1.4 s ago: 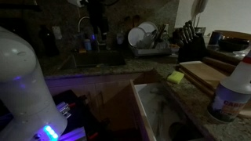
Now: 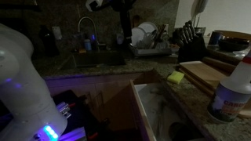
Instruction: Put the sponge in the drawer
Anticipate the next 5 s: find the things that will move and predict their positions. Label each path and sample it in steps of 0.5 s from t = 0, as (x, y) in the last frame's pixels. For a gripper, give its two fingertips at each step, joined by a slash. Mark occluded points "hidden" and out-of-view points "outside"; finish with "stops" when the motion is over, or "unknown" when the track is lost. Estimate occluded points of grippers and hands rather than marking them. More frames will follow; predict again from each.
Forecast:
black robot gripper: (128, 45)/(127, 42) (140, 46)/(145, 46) (152, 47)/(163, 50) (165, 48)/(181, 53) (172, 51)/(191, 56) (168, 54)/(188, 57) (167, 56)/(188, 60) (166, 61)/(183, 67) (166, 67)/(181, 74) (168, 71)/(183, 77) (167, 72)/(182, 79)

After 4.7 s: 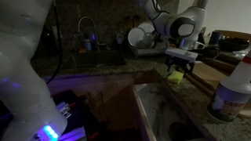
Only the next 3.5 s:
yellow sponge: (176, 77) (175, 77) (175, 77) (174, 77) (174, 76) (163, 74) (150, 77) (147, 86)
black robot gripper: (168, 72)/(184, 78) (167, 72)/(182, 79) (168, 73)/(180, 79) (169, 75)/(177, 78) (171, 76)/(175, 78) (160, 72)/(163, 75) (147, 75)/(149, 78) (144, 84)/(145, 87)

